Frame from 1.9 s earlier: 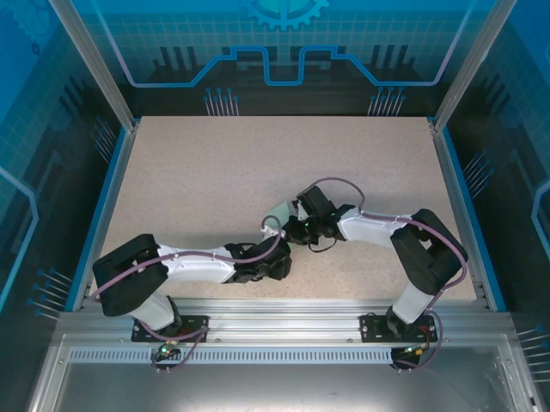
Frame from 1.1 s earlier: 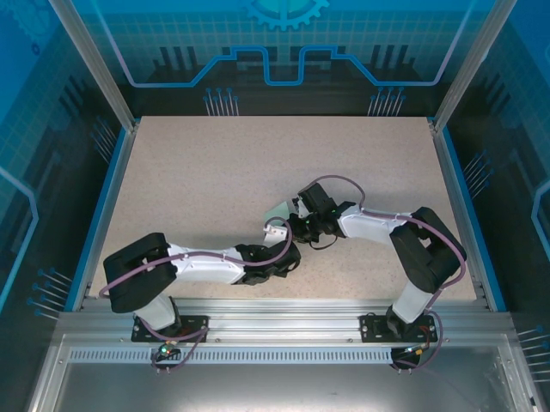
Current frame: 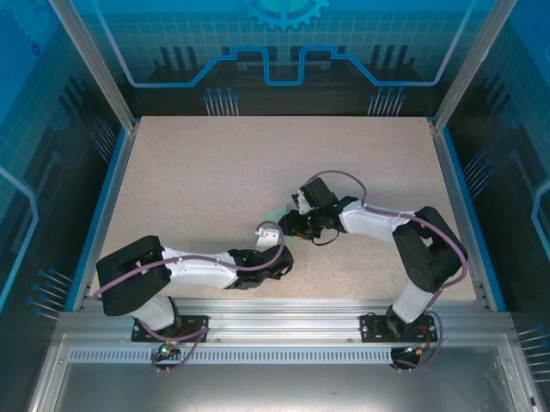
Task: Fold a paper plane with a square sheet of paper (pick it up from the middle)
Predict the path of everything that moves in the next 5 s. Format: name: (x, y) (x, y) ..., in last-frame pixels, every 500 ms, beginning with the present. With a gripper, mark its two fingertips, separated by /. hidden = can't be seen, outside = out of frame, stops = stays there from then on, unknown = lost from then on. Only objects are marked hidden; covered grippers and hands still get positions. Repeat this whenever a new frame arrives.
robot's left gripper: (269, 257)/(273, 257) (264, 259)/(268, 259) (269, 257)/(273, 258) (267, 251)/(277, 252) (268, 250)/(275, 251) (264, 247)/(269, 247) (269, 248)/(278, 248) (273, 252)/(284, 254) (272, 253)/(283, 255) (272, 252)/(278, 254) (274, 253)/(277, 253)
robot's right gripper: (280, 232)/(289, 234) (285, 223)/(296, 225) (282, 234)/(290, 235) (284, 238)/(293, 239) (283, 240)/(291, 241) (280, 239)/(285, 240) (285, 238)/(286, 238) stops

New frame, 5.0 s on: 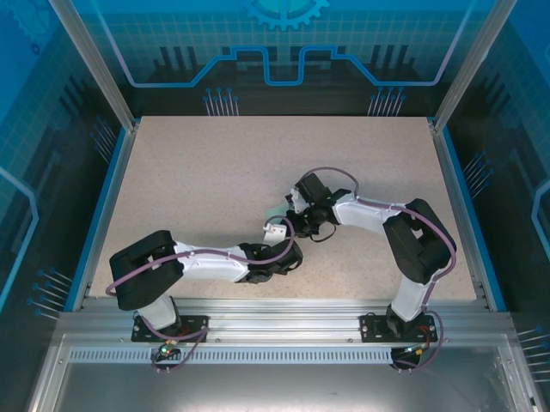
robot's left gripper: (274, 253)/(277, 254) (269, 254)/(270, 254) (270, 253)/(272, 253) (269, 254)/(271, 254) (266, 255)/(271, 255) (264, 256)/(265, 255) (262, 254)/(262, 254) (260, 255)/(263, 254) (256, 256)/(262, 255) (259, 256)/(259, 256) (249, 256)/(257, 254)
robot's right gripper: (281, 235)/(285, 235) (283, 225)/(294, 225) (279, 234)/(282, 234) (270, 231)/(273, 232) (268, 232)/(271, 232) (268, 231)/(271, 231) (270, 231)/(273, 232) (262, 235)/(265, 236) stops

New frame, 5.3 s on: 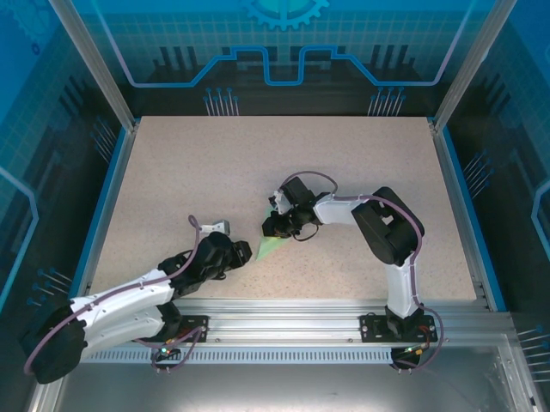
robot's left gripper: (239, 250)/(248, 248) (261, 250)/(264, 250) (261, 250)/(264, 250) (260, 253)/(262, 253) (255, 260)/(258, 259) (250, 258)/(254, 257) (261, 250)/(265, 249) (261, 252)/(263, 251) (262, 251)/(263, 250) stops
robot's right gripper: (263, 235)/(266, 236) (263, 235)/(266, 236) (263, 236)/(266, 236) (263, 236)/(266, 236) (263, 236)/(266, 237) (263, 236)/(266, 237) (262, 236)/(266, 236) (263, 233)/(267, 234) (270, 218)/(274, 219) (263, 233)/(266, 234) (269, 220)/(273, 221)

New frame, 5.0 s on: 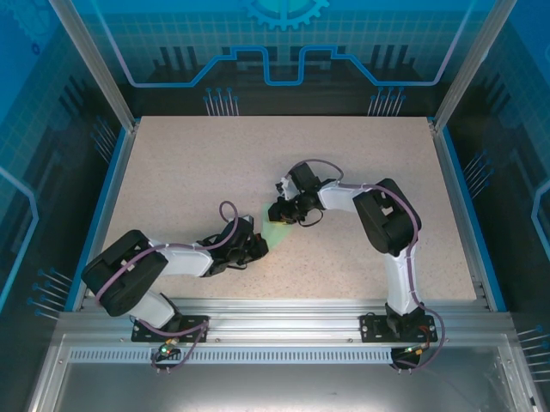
robot's left gripper: (264, 248)/(265, 248) (265, 247)/(265, 247) (265, 247)/(265, 247) (264, 248)/(264, 248) (262, 249)/(262, 249) (254, 258)/(256, 257) (235, 270)/(241, 268) (248, 247)/(254, 246) (263, 239)/(265, 238) (262, 238)/(264, 238) (259, 241)/(261, 240)
robot's right gripper: (269, 220)/(273, 221) (271, 213)/(275, 214) (277, 203)/(281, 204) (286, 195)/(291, 196) (264, 221)/(267, 221) (267, 226)/(270, 226) (266, 226)/(269, 226) (275, 218)/(281, 218) (281, 230)/(291, 231) (280, 230)/(290, 232) (276, 228)/(286, 231)

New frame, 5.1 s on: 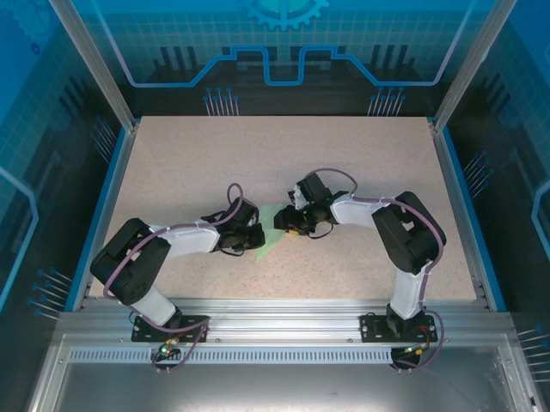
light green paper sheet: (272, 227) (269, 228) (267, 228) (270, 226) (280, 222) (277, 235) (275, 249) (269, 251) (269, 251) (272, 248) (280, 244)
robot's left gripper: (259, 241)/(261, 240) (255, 241)/(257, 240) (252, 242)/(254, 241) (251, 242)/(253, 241) (236, 238)/(241, 235) (219, 243)/(226, 240) (209, 248)/(217, 243) (216, 252)/(224, 247) (238, 265)/(247, 262) (246, 263)/(256, 259) (255, 266)/(270, 260)
robot's right gripper: (275, 228)/(285, 231) (270, 229)/(279, 232) (264, 226)/(271, 229) (263, 225)/(265, 226) (285, 208)/(285, 208) (305, 224)/(306, 222) (269, 249)/(276, 244) (265, 247)/(286, 236) (286, 259)/(289, 258) (290, 254)/(291, 254) (295, 250)/(298, 251)

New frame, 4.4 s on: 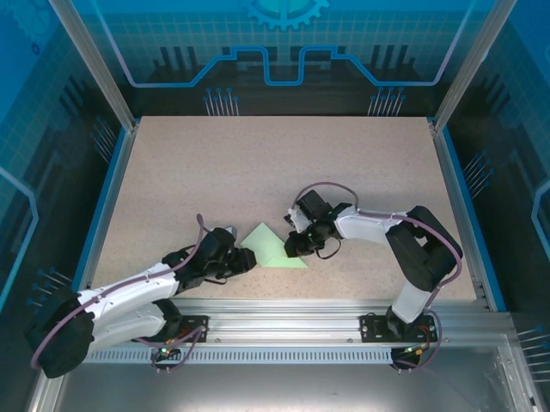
light green paper sheet: (271, 249) (279, 245) (281, 243) (281, 241) (281, 240) (282, 239) (284, 239) stops
robot's left gripper: (245, 263)/(254, 260) (252, 266)/(268, 261) (264, 260)/(279, 253) (265, 256)/(278, 250) (268, 254)/(279, 248) (272, 247)/(281, 242) (279, 243)/(285, 240) (277, 240)/(278, 240) stops
robot's right gripper: (287, 255)/(289, 254) (294, 252)/(296, 253) (295, 248)/(297, 249) (295, 248)/(298, 249) (296, 246)/(299, 247) (296, 247)/(299, 248) (297, 248)/(299, 249) (296, 249)/(300, 250) (289, 251)/(297, 248) (289, 264)/(298, 257) (290, 261)/(297, 255)

